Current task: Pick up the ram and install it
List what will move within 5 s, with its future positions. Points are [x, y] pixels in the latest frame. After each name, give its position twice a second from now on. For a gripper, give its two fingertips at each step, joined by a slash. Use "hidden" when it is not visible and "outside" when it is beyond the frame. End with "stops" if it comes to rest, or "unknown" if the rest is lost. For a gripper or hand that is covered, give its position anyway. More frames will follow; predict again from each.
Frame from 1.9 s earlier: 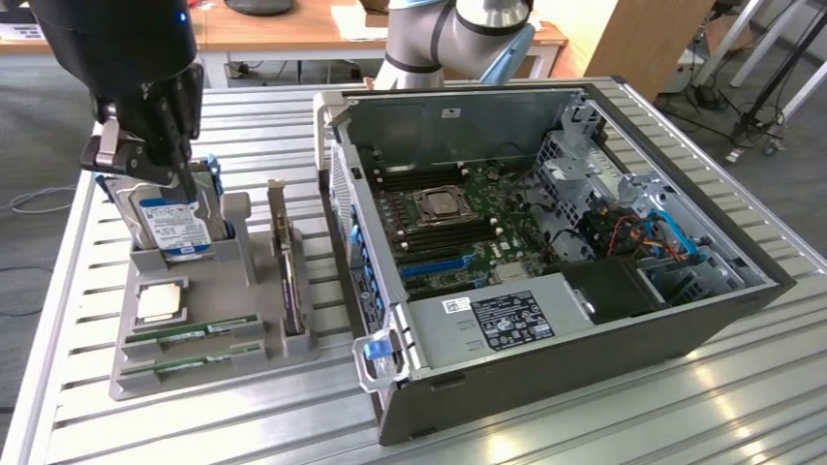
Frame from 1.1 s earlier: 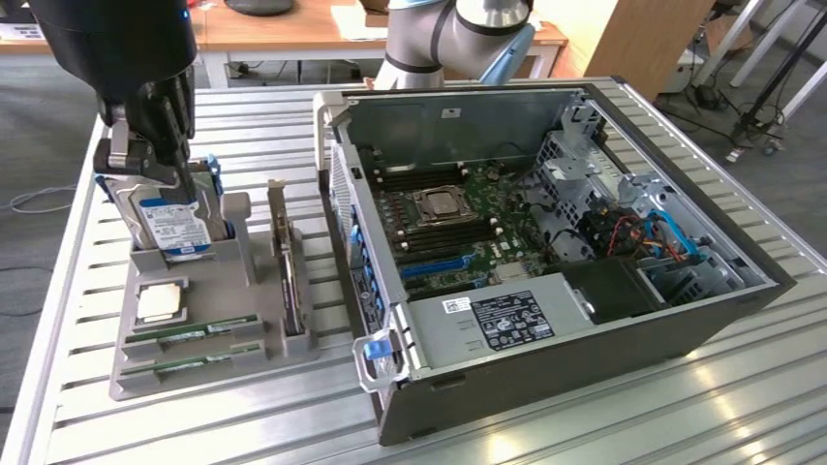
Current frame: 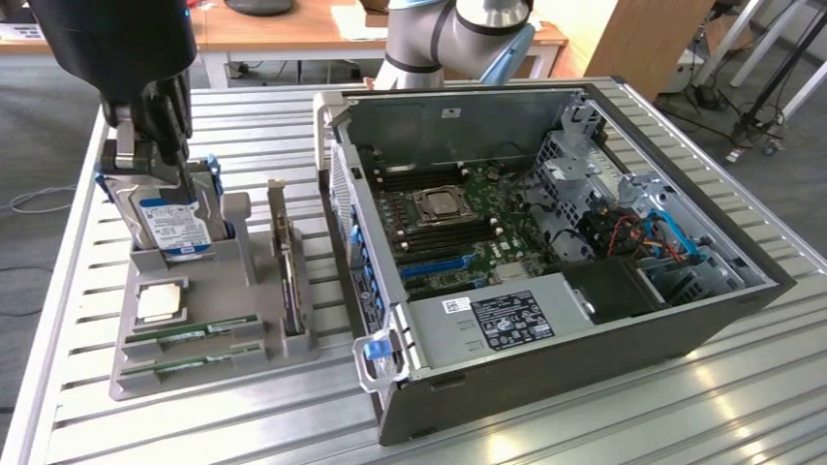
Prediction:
gripper: [181, 199]/[180, 199] [181, 199]/[180, 199] [181, 199]/[180, 199] [181, 198]/[180, 199] [182, 193]/[179, 206] [183, 191]/[178, 208] [183, 191]/[178, 208] [183, 191]/[178, 208] [184, 193]/[179, 210] [185, 197]/[181, 214] [187, 201]/[182, 218]

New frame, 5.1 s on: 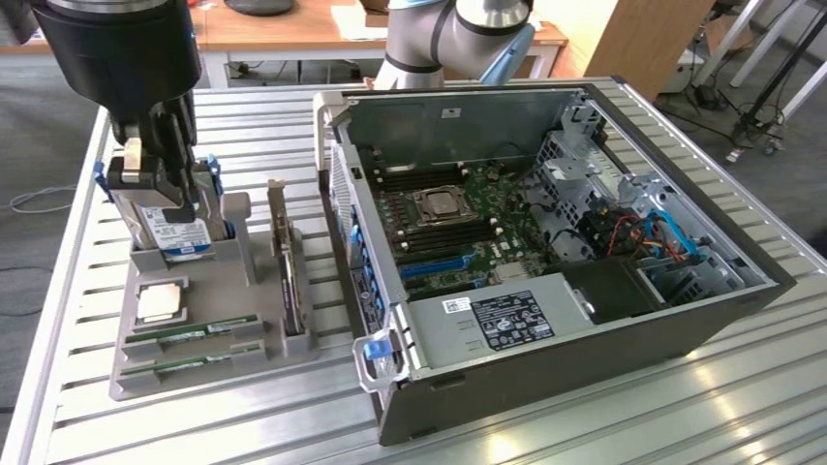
gripper: [187, 202]/[183, 219] [188, 206]/[184, 223] [190, 209]/[185, 226] [190, 209]/[185, 226] [190, 209]/[186, 226] [190, 212]/[187, 229] [192, 216]/[188, 233] [196, 228]/[193, 245] stops

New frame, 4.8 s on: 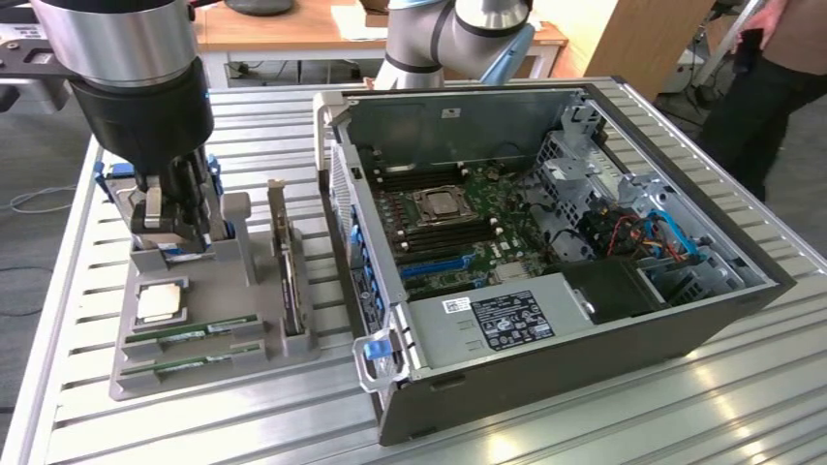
gripper: [198, 233]/[194, 250] [197, 234]/[194, 251] [195, 235]/[192, 252] [194, 236]/[191, 253] [194, 237]/[191, 254] [193, 237]/[191, 254] [193, 239]/[191, 256] [193, 240]/[190, 257] [194, 243]/[192, 260] [196, 247]/[193, 265] [197, 251]/[195, 268]

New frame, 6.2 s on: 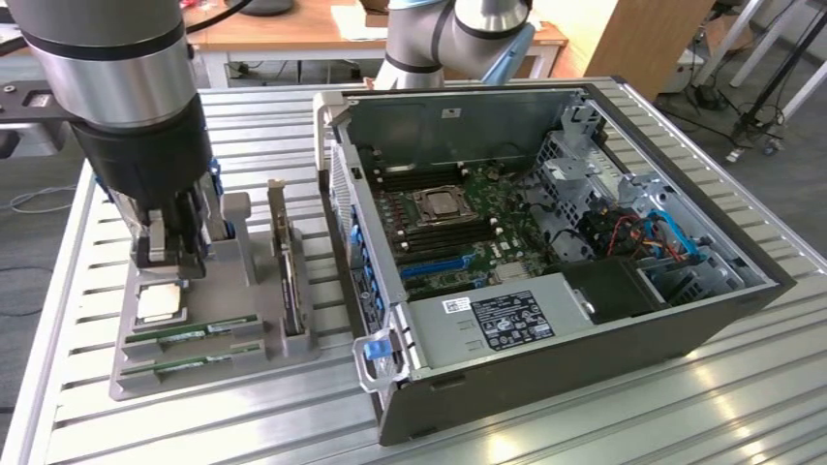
gripper: [196, 258]/[194, 276] [195, 264]/[193, 282] [194, 269]/[192, 287] [194, 271]/[192, 289] [195, 274]/[194, 292] [196, 276]/[195, 294] [196, 276]/[195, 295] [197, 277]/[195, 295] [198, 280]/[196, 298] [199, 283]/[198, 301] [200, 287]/[199, 304]

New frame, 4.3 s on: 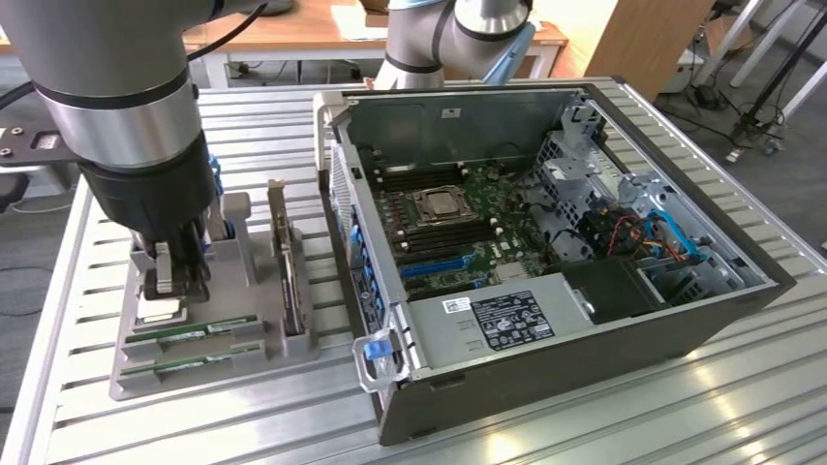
gripper: [199, 282]/[197, 300] [200, 285]/[199, 303] [201, 289]/[200, 306] [202, 290]/[200, 308] [202, 292]/[201, 310] [202, 296]/[200, 314] [202, 301]/[200, 319] [201, 302]/[200, 321] stops

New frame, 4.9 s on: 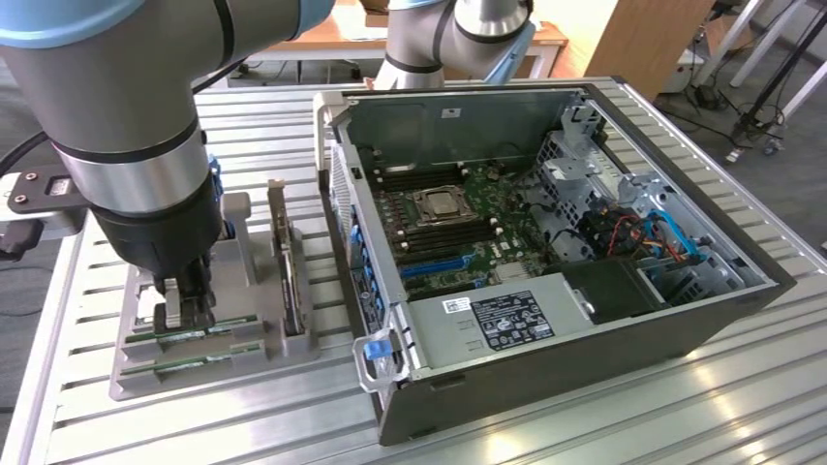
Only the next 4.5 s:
gripper: [204, 308]/[203, 327] [204, 310]/[203, 328] [204, 311]/[203, 330] [205, 314]/[204, 332] [206, 316]/[205, 334] [206, 317]/[205, 336] [206, 319]/[205, 338] [206, 322]/[205, 340] stops

